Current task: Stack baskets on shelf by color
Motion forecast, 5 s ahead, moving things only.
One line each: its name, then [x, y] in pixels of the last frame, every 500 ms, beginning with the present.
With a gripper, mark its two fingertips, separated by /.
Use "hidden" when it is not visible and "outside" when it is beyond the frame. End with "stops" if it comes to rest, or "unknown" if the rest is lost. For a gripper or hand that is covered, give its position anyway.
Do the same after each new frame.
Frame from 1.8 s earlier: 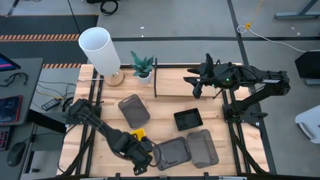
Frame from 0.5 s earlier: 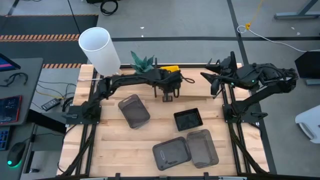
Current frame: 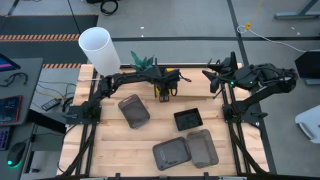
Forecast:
small black basket: [188, 120] [188, 120] [188, 120] [188, 120] [188, 120] [188, 119] [190, 115] [190, 101] [185, 82] [181, 77] [179, 80]
robot's left gripper: [166, 90]/[166, 94] [167, 91]/[168, 96] [180, 111]/[180, 116] [180, 125]/[179, 128] [179, 120]/[177, 123] [179, 119]/[175, 124] [179, 120]/[178, 120] [187, 110]/[187, 110] [184, 88]/[184, 89] [181, 88]/[181, 89] [178, 89]/[179, 91]
robot's right gripper: [202, 71]/[207, 66] [203, 71]/[207, 66] [200, 79]/[204, 74] [203, 84]/[206, 77] [203, 91]/[205, 85] [202, 90]/[205, 84] [202, 89]/[205, 83] [206, 84]/[209, 78] [208, 79]/[211, 74] stops

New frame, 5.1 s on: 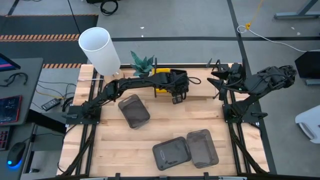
robot's left gripper: [178, 88]/[179, 91] [179, 83]/[182, 88] [170, 79]/[175, 83] [168, 83]/[173, 88] [172, 84]/[176, 88] [177, 86]/[179, 92] [171, 112]/[172, 116] [162, 120]/[162, 122] [153, 117]/[153, 118] [149, 110]/[149, 110] [140, 117]/[140, 118]
robot's right gripper: [207, 79]/[211, 73] [207, 79]/[211, 73] [206, 79]/[210, 74] [206, 80]/[209, 75] [205, 80]/[208, 74] [205, 80]/[209, 74] [201, 94]/[204, 87] [201, 95]/[203, 89] [202, 97]/[203, 91] [202, 96]/[203, 90] [201, 94]/[203, 88]

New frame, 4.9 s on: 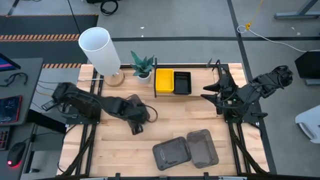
translucent gray basket: [134, 111] [134, 111] [134, 111] [136, 112] [142, 120] [165, 130] [169, 131] [166, 131] [172, 140] [165, 149] [160, 144]
dark gray basket: [172, 154] [172, 154] [172, 154] [172, 154] [172, 154] [172, 154] [172, 154] [172, 154] [172, 154] [170, 152] [160, 145]
robot's left gripper: [141, 118]/[141, 118] [139, 116]/[142, 119] [142, 120]/[146, 127] [144, 125]/[144, 127] [142, 132]/[142, 132] [152, 142]/[151, 142] [157, 150]/[156, 150] [162, 146]/[162, 147] [181, 139]/[181, 139] [178, 140]/[179, 140] [177, 137]/[177, 137]
robot's right gripper: [201, 95]/[203, 88] [201, 93]/[203, 86] [200, 93]/[203, 86] [200, 93]/[202, 86] [200, 93]/[202, 86] [201, 84]/[205, 78] [201, 83]/[204, 79] [201, 84]/[205, 80] [201, 77]/[206, 71] [200, 78]/[204, 72] [199, 81]/[203, 74]

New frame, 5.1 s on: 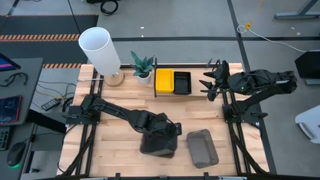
translucent gray basket: [158, 143] [149, 138] [145, 136] stops
dark gray basket: [158, 144] [149, 138] [145, 136] stops
robot's left gripper: [173, 135]/[174, 135] [165, 137]/[166, 137] [160, 142]/[162, 142] [160, 145]/[160, 146] [157, 144]/[157, 144] [157, 143]/[161, 145] [160, 136]/[165, 139] [184, 136]/[186, 140] [186, 133]/[187, 137] [192, 125]/[195, 133] [196, 126]/[198, 132]
robot's right gripper: [199, 81]/[203, 74] [199, 81]/[202, 75] [199, 83]/[202, 77] [198, 84]/[201, 77] [198, 84]/[201, 77] [198, 89]/[200, 82] [198, 107]/[198, 100] [203, 121]/[201, 114] [206, 122]/[206, 116] [205, 118]/[207, 112] [204, 112]/[207, 107]

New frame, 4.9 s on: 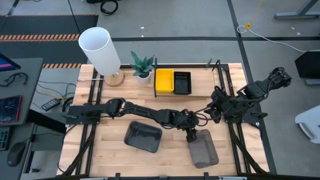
translucent gray basket: [202, 148] [201, 147] [184, 141] [168, 136] [154, 131] [147, 131] [141, 130] [143, 134] [145, 138] stops
robot's left gripper: [196, 123]/[198, 130] [194, 128]/[194, 130] [188, 123]/[188, 124] [161, 120]/[161, 120] [135, 120]/[135, 120] [127, 126]/[128, 126] [123, 127]/[123, 127] [125, 132]/[126, 132] [126, 133]/[126, 133] [124, 135]/[125, 135] [124, 136]/[124, 136]
robot's right gripper: [204, 112]/[207, 107] [204, 112]/[207, 106] [206, 108]/[208, 103] [208, 101]/[210, 96] [207, 100]/[209, 95] stops

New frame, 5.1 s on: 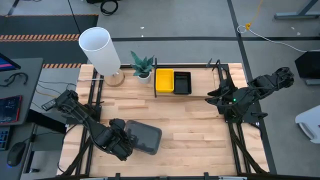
translucent gray basket: [142, 138] [155, 139] [174, 136] [175, 138] [175, 138] [175, 138] [175, 138] [176, 137] [177, 134] [181, 125] [195, 112]
dark gray basket: [142, 138] [155, 139] [174, 136] [175, 138] [175, 138] [175, 138] [175, 138] [176, 137] [177, 134] [181, 125] [195, 112]
translucent gray basket: [142, 137] [155, 138] [174, 136] [175, 138] [175, 138] [175, 138] [175, 138] [176, 137] [177, 134] [181, 125] [195, 112]
robot's left gripper: [123, 135]/[124, 135] [137, 137]/[138, 137] [159, 131]/[163, 134] [161, 128]/[163, 135] [154, 117]/[156, 126] [152, 106]/[154, 112] [159, 101]/[161, 105] [161, 96]/[161, 100] [162, 99]/[162, 105] [160, 110]/[158, 116] [160, 111]/[158, 118]
robot's right gripper: [205, 100]/[207, 94] [205, 99]/[207, 94] [205, 100]/[207, 94] [203, 111]/[204, 105] [195, 131]/[196, 123] [194, 151]/[191, 143] [191, 155]/[187, 147] [190, 153]/[186, 147] [186, 148]/[186, 147] [188, 143]/[187, 142] [198, 133]/[198, 132]

